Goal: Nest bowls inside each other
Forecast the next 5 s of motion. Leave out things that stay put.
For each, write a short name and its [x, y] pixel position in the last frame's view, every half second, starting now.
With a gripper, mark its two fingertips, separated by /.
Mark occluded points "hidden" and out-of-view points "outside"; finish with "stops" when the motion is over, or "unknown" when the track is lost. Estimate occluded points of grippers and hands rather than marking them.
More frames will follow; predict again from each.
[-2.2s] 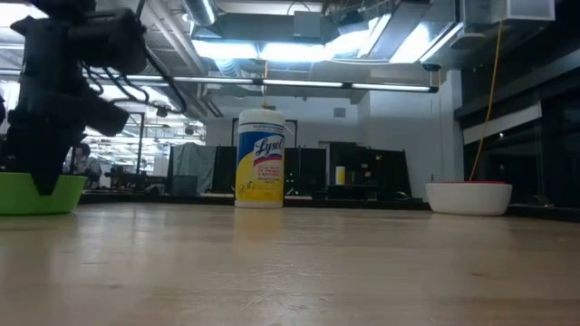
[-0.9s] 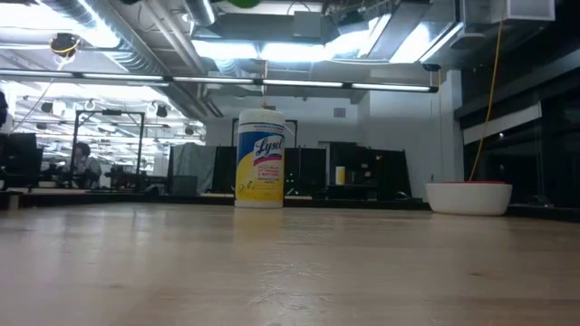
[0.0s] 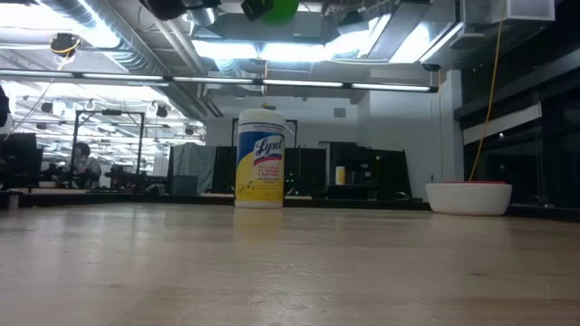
green bowl: [276, 4] [280, 2] [280, 0] [279, 0] [278, 0] hidden hidden hidden [343, 0] [363, 31] [396, 82]

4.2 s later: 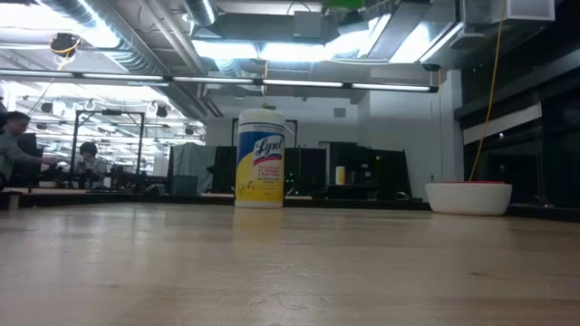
green bowl: [343, 0] [376, 51] [409, 102] [421, 141] [428, 152] [457, 149] [462, 153] [467, 170] [472, 188] stops
right gripper: outside outside outside [442, 136]/[447, 138] [437, 149]/[440, 152] [460, 149]/[462, 153] [456, 139]/[458, 141] [417, 85]/[416, 79] [378, 31]/[374, 17] outside outside

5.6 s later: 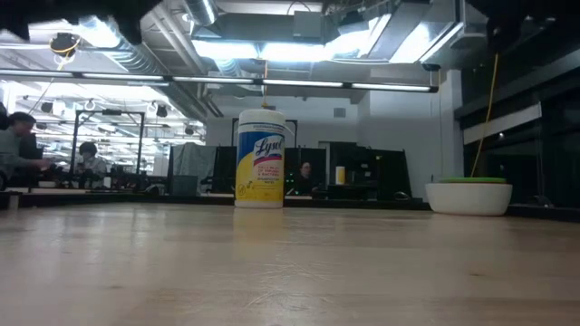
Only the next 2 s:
left gripper: [164, 1]/[158, 0] [166, 36]/[158, 22] [166, 56]/[158, 44] [167, 68]/[162, 57] [167, 103]/[163, 87]
right gripper: [466, 3]/[468, 0] [455, 67]/[457, 58] [457, 75]/[460, 70] [450, 84]/[454, 78] [448, 88]/[451, 82]

